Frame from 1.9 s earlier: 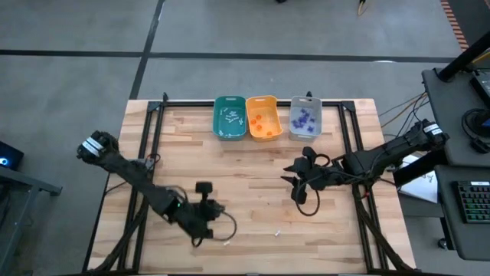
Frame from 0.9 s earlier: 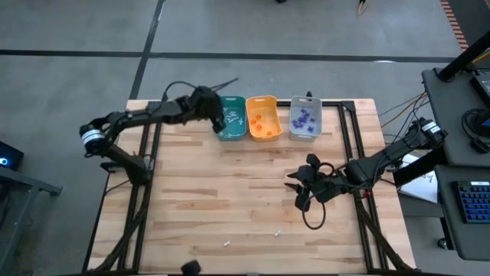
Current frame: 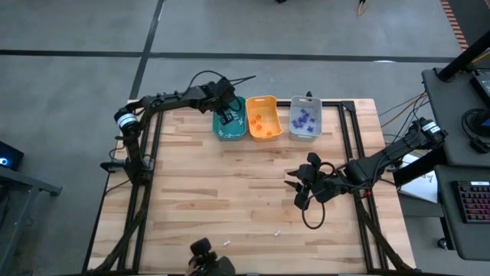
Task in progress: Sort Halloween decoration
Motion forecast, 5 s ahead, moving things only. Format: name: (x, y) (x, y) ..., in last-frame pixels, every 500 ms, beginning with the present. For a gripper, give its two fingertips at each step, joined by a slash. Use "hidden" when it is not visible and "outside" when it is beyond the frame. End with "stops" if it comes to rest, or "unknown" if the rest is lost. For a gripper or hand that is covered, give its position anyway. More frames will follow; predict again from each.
robot's left gripper: (223, 105)/(224, 106) (226, 105)/(228, 109) (238, 130)/(240, 135) (235, 169)/(236, 175) (229, 186)/(230, 192) (225, 201)/(226, 207) (225, 198)/(226, 204) (225, 198)/(226, 204) (224, 197)/(225, 203) (223, 194)/(224, 200) (220, 192)/(221, 198)
robot's right gripper: (285, 181)/(287, 175) (285, 182)/(287, 176) (281, 201)/(282, 195) (282, 219)/(281, 212) (281, 232)/(279, 226) (280, 234)/(278, 228) (280, 235)/(278, 229) (279, 233)/(279, 233) (272, 226)/(272, 226) (248, 191)/(248, 191) (232, 139)/(232, 139)

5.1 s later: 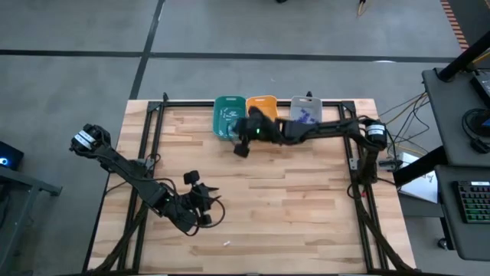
robot's left gripper: (219, 190)/(221, 195) (211, 177)/(213, 182) (205, 170)/(207, 174) (205, 170)/(207, 174) (205, 170)/(207, 174) (205, 170)/(207, 174) (210, 180)/(212, 184) (215, 188)/(216, 192) (224, 213)/(225, 217) (218, 237)/(218, 242) (223, 239)/(224, 248)
robot's right gripper: (232, 131)/(232, 130) (230, 109)/(230, 109) (234, 113)/(234, 113) (238, 119)/(238, 119) (234, 121)/(234, 121) (233, 122)/(235, 117) (233, 129)/(235, 123) (257, 167)/(257, 160) (283, 206)/(282, 199) (287, 221)/(287, 214) (286, 221)/(285, 214)

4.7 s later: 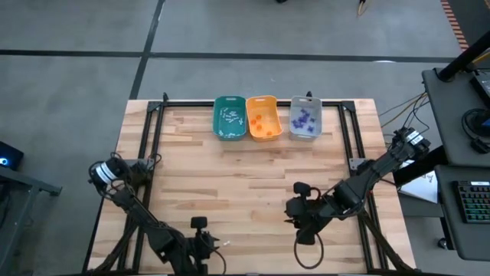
small white bone: (227, 243) (227, 243) (227, 243) (226, 243) (224, 240) (220, 231) hidden hidden hidden hidden hidden
robot's left gripper: (219, 241)/(219, 246) (226, 238)/(227, 248) (227, 236)/(228, 246) (227, 240)/(227, 244) (223, 241)/(223, 241) (222, 226)/(222, 226) (233, 194)/(233, 194) (234, 162)/(234, 162) (232, 120)/(232, 120) (229, 103)/(229, 103) (230, 104)/(230, 104)
robot's right gripper: (286, 221)/(286, 214) (286, 221)/(286, 214) (286, 221)/(286, 214) (286, 221)/(286, 214) (286, 220)/(286, 214) (288, 217)/(288, 212) (281, 202)/(282, 197) (280, 198)/(281, 194) (280, 195)/(280, 192) (277, 186)/(278, 182) (277, 184)/(278, 180)

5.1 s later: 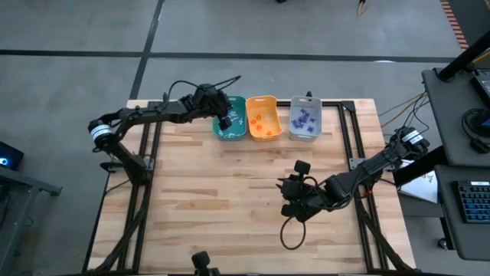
robot's left gripper: (232, 106)/(232, 106) (232, 100)/(232, 101) (231, 103)/(232, 106) (234, 129)/(235, 132) (215, 147)/(215, 150) (202, 150)/(202, 154) (198, 152)/(198, 156) (194, 156)/(194, 160) stops
robot's right gripper: (277, 184)/(278, 180) (277, 183)/(279, 180) (278, 183)/(279, 180) (271, 184)/(272, 180) (268, 168)/(269, 165) (278, 157)/(279, 153) (294, 153)/(295, 149) (307, 148)/(308, 145) (314, 144)/(315, 141) (310, 150)/(311, 147) (312, 144)/(314, 141)

